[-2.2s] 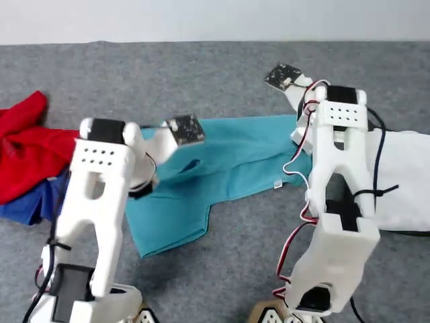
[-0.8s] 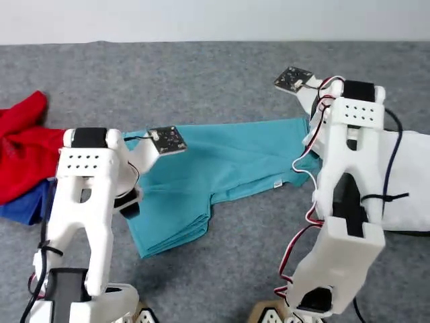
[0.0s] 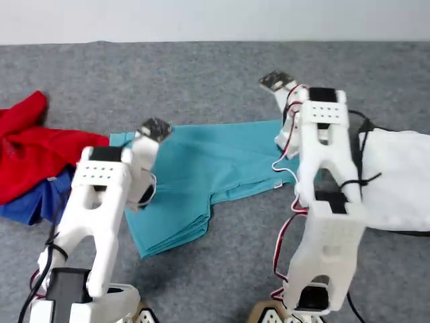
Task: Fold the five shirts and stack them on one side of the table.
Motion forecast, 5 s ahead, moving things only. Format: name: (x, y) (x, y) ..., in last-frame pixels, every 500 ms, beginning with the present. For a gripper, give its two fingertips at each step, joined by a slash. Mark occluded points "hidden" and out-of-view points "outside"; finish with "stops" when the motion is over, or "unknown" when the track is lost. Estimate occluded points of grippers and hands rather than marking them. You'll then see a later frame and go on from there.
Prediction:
left gripper: (138, 206)/(136, 198) (140, 238)/(137, 231) (131, 201)/(129, 193) (157, 197)/(155, 190) (149, 192)/(146, 185) (141, 188)/(137, 180) (135, 184)/(130, 177) (132, 186)/(128, 178) (90, 184)/(86, 178) (48, 182)/(44, 177) outside
right gripper: (288, 153)/(298, 145) (283, 153)/(292, 145) (289, 143)/(298, 137) (285, 139)/(294, 134) (283, 143)/(293, 138) (282, 147)/(292, 143) (283, 152)/(293, 149) (292, 167)/(302, 164) (279, 159)/(289, 155) (267, 151)/(276, 147) (189, 202)/(197, 191)

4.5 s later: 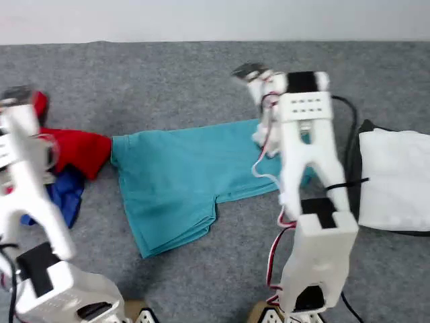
left gripper: (48, 182)/(44, 177) outside outside outside outside outside outside outside outside outside (8, 208)/(4, 205)
right gripper: (267, 151)/(276, 147) (189, 202)/(197, 191) (157, 238)/(165, 223) (154, 255)/(162, 238) (156, 257)/(161, 245) (156, 249)/(158, 245) (157, 243)/(159, 239) (155, 220)/(157, 217) (151, 181)/(153, 178) (153, 165)/(155, 161) (161, 163)/(167, 155)

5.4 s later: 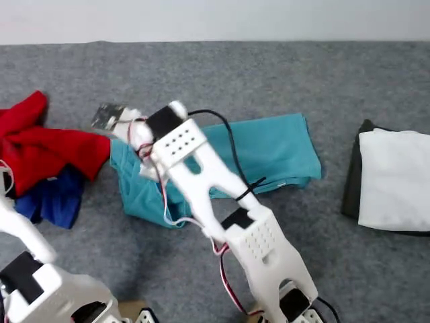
teal shirt: (206, 166) (206, 166) (207, 165) (208, 163) (210, 160) (213, 157) stops
left gripper: (8, 208)/(4, 205) (8, 208)/(4, 205) (10, 208)/(6, 206) (11, 209)/(7, 206) (11, 209)/(7, 206) (11, 209)/(7, 206) (19, 202)/(14, 199) stops
right gripper: (152, 176)/(159, 166) (144, 199)/(152, 188) (142, 188)/(146, 182) (139, 179)/(141, 175) (134, 170)/(136, 167) (137, 162)/(139, 158) (145, 157)/(148, 152) (151, 160)/(156, 153) (157, 163)/(164, 155) (175, 164)/(183, 156) (201, 164)/(210, 157)

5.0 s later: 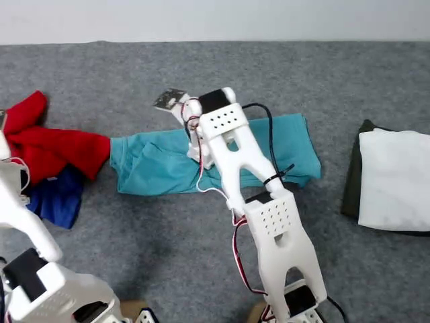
left gripper: (22, 202)/(17, 199) (22, 202)/(17, 199) (25, 200)/(20, 196) (30, 197)/(25, 193) (34, 194)/(30, 190) (79, 181)/(73, 176) (135, 168)/(130, 162) (151, 152)/(145, 147) (150, 155)/(144, 150) (137, 142)/(131, 138) (111, 145)/(105, 141)
right gripper: (201, 164)/(210, 157) (210, 179)/(218, 173) (209, 180)/(217, 175) (202, 173)/(210, 167) (195, 165)/(204, 159) (200, 150)/(208, 144) (250, 126)/(260, 121) (303, 136)/(312, 133) (326, 139)/(335, 137) (324, 138)/(334, 137) (314, 138)/(325, 136)

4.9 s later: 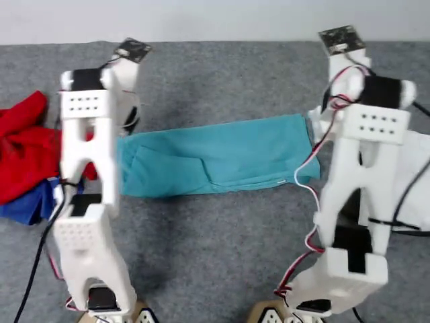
teal shirt: (214, 159) (214, 159) (214, 159) (215, 159) (217, 162) (219, 163) (220, 163) (209, 163) (201, 163) stops
left gripper: (130, 136)/(124, 133) (38, 179)/(32, 175) (22, 190)/(17, 186) (22, 190)/(17, 186) (22, 190)/(17, 186) (28, 187)/(23, 183) (33, 183)/(28, 179) (27, 189)/(22, 184) (26, 194)/(21, 190) (29, 196)/(24, 192) (27, 197)/(23, 193)
right gripper: (318, 138)/(328, 136) (294, 136)/(312, 136) (288, 145)/(310, 145) (296, 153)/(310, 154) (300, 157)/(304, 157) (282, 150)/(285, 149) (263, 143)/(266, 141) (207, 154)/(209, 152) (168, 161)/(171, 159) (158, 153)/(165, 145) (176, 156)/(185, 147)

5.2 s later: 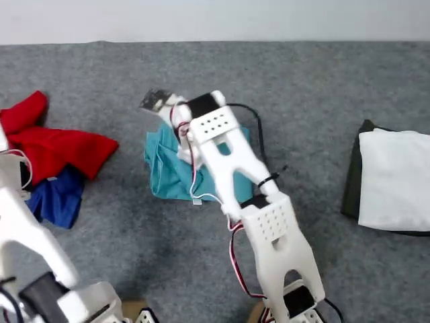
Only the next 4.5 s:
left gripper: (26, 198)/(21, 194) (12, 208)/(7, 205) outside outside outside outside outside outside outside outside
right gripper: (190, 162)/(199, 154) (159, 163)/(168, 153) (155, 159)/(163, 148) (158, 153)/(166, 143) (162, 146)/(169, 137) (171, 140)/(178, 133) (188, 138)/(198, 132) (203, 144)/(219, 139) (212, 164)/(226, 159) (213, 169)/(222, 166)

